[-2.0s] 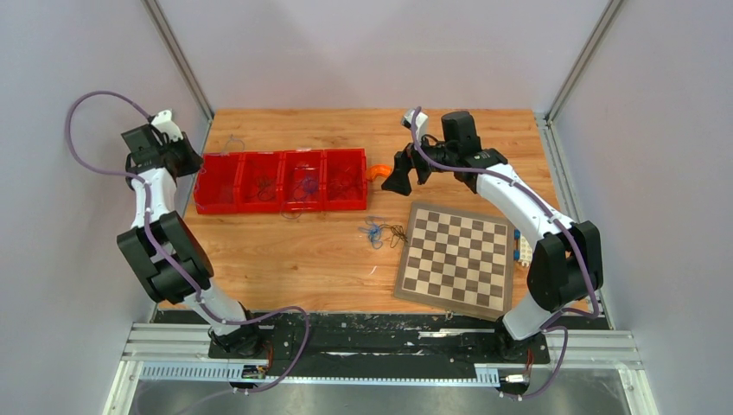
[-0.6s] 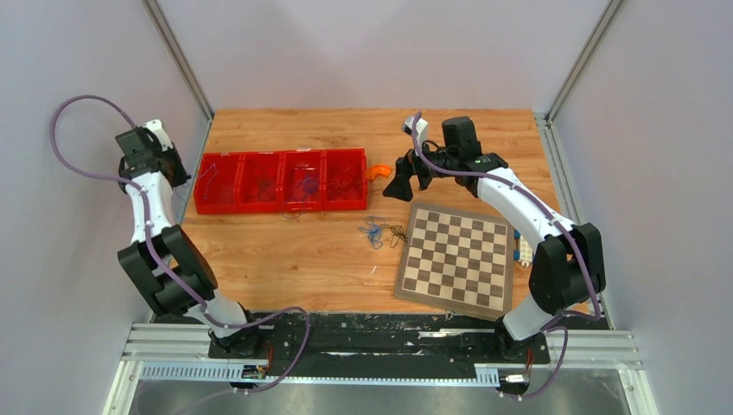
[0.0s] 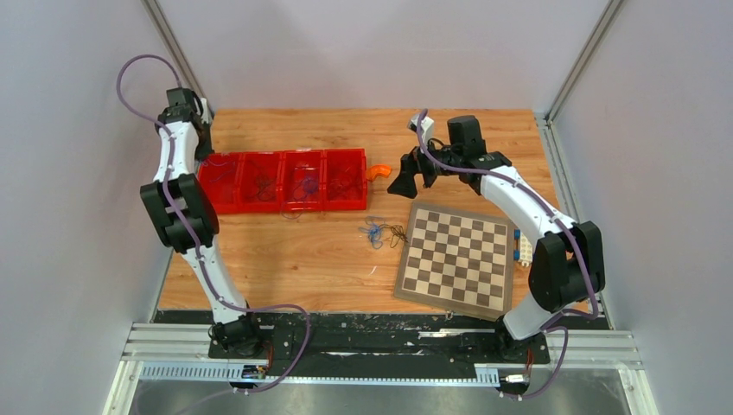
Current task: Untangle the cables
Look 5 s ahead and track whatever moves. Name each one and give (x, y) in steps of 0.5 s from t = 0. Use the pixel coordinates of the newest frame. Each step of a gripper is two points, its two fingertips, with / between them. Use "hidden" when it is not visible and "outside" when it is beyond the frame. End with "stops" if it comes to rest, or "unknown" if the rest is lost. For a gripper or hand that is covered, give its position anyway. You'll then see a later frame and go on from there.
thin blue cable: (214, 166) (213, 166) (212, 175) (212, 184) stops
thin blue cable: (373, 233) (373, 233) (373, 233) (373, 233) (373, 233) (373, 233) (374, 232) (372, 225) (364, 208) (360, 203) (356, 198)
thin dark brown cable: (395, 235) (395, 235) (395, 235) (395, 235) (395, 235) (395, 235) (395, 233) (394, 224) (391, 210) (390, 207) (395, 211)
robot's left gripper: (202, 160)/(202, 160) (213, 151)/(213, 151) (227, 151)/(227, 151) (210, 172)/(220, 169) (186, 141)/(216, 134) (197, 129)/(227, 126) (197, 132)/(227, 130) (210, 128)/(239, 130) (325, 177)/(335, 195) (349, 188)/(354, 198) (345, 186)/(345, 186)
robot's right gripper: (388, 190)/(403, 172) (388, 191)/(403, 174) (389, 193)/(404, 178) (391, 192)/(406, 178) (392, 202)/(406, 187) (383, 230)/(391, 213) (379, 226)/(380, 224) (376, 205)/(376, 204) (370, 192)/(370, 191) (366, 188)/(366, 188) (385, 194)/(385, 194)

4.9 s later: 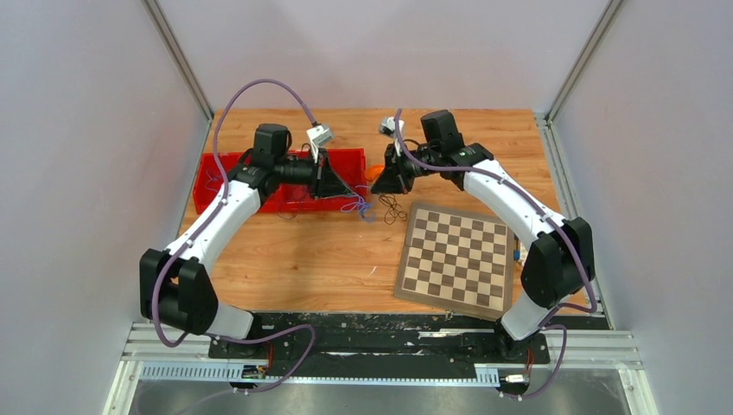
thin blue cable: (360, 204) (345, 180) (290, 167) (266, 153) (238, 159) (227, 172) (215, 184) (219, 190) stops
thin dark brown cable: (392, 207) (405, 220) (399, 222) (394, 210) (393, 206) (393, 206) (393, 206) (393, 206) (393, 206) (388, 203) (387, 203)
robot's left gripper: (352, 191)/(352, 191) (320, 156)/(320, 156) (279, 119)/(279, 119) (238, 119)/(238, 119) (205, 118)/(205, 118) (198, 126)/(198, 126) (211, 167)/(211, 167) (208, 174)/(228, 173) (189, 131)/(222, 132) (206, 133)/(237, 133) (223, 121)/(253, 125)
robot's right gripper: (373, 190)/(373, 189) (396, 206)/(397, 205) (394, 213)/(398, 207) (393, 219)/(404, 205) (392, 218)/(406, 201) (394, 216)/(409, 199) (395, 216)/(410, 200) (400, 221)/(415, 204) (405, 223)/(419, 205) (406, 206)/(408, 203) (398, 207)/(410, 190)

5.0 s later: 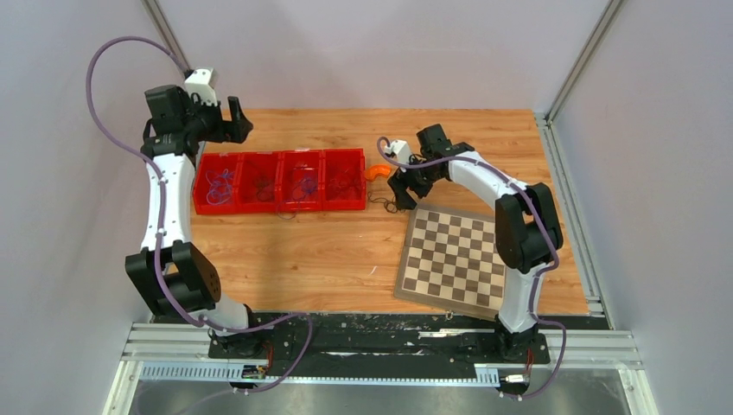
thin dark brown cable: (387, 203) (387, 201) (384, 175) (369, 192) (357, 179) (339, 167) (323, 159) (303, 151) (251, 138) (248, 143) (258, 169)
robot's left gripper: (223, 121)/(252, 125) (228, 116)/(257, 120) (261, 113)/(283, 126) (337, 157)/(349, 170) (340, 160)/(340, 160) (297, 139)/(297, 139) (336, 132)/(336, 132) (295, 127)/(295, 127) (222, 110)/(222, 110) (224, 111)/(224, 111) (244, 144)/(244, 144)
robot's right gripper: (398, 207)/(410, 190) (396, 204)/(398, 200) (390, 180)/(390, 180) (368, 196)/(368, 195) (377, 192)/(377, 191) (394, 192)/(394, 191) (371, 176)/(371, 175) (344, 170)/(348, 162) (345, 172)/(357, 148) (360, 173)/(374, 150) (364, 179)/(379, 157)

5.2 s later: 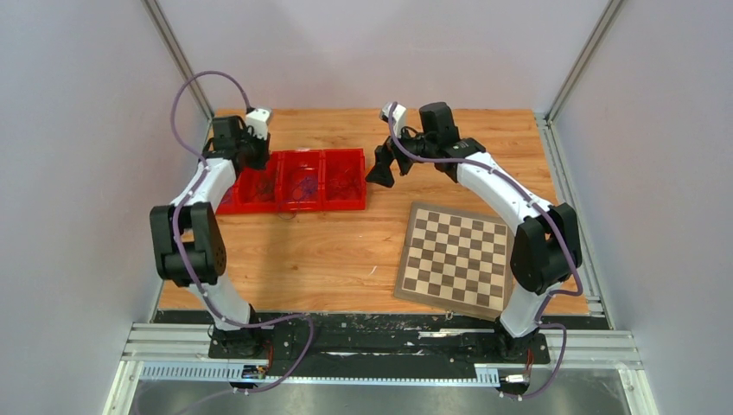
thin purple cable: (290, 214) (290, 214) (290, 214) (290, 214) (290, 214) (290, 214) (292, 214) (293, 213) (298, 200) (302, 187) (302, 188)
robot's left gripper: (268, 158)/(268, 158) (265, 179)/(265, 179) (252, 167)/(271, 169) (265, 171)/(279, 175) (285, 212)/(294, 215) (295, 217)/(296, 217) (302, 189)/(302, 189) (294, 208)/(305, 212) (303, 208)/(303, 208) (312, 176)/(312, 176) (311, 173)/(311, 173)
robot's right gripper: (367, 178)/(381, 157) (376, 178)/(391, 158) (376, 179)/(392, 159) (376, 180)/(392, 160) (376, 182)/(392, 162) (377, 183)/(392, 164) (378, 184)/(393, 164) (381, 184)/(397, 164) stops

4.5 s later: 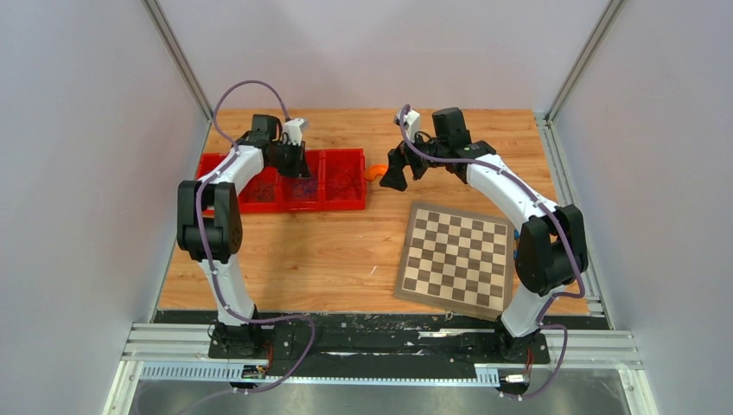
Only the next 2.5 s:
robot's left gripper: (312, 176)/(312, 176) (311, 173)/(311, 173) (310, 178)/(317, 178) (288, 151)/(314, 154) (215, 109)/(247, 107) (235, 181)/(263, 176)
robot's right gripper: (380, 183)/(396, 164) (384, 185)/(400, 166) (384, 184)/(400, 166) (384, 184)/(400, 166) (398, 176)/(416, 159) (438, 187)/(462, 176)

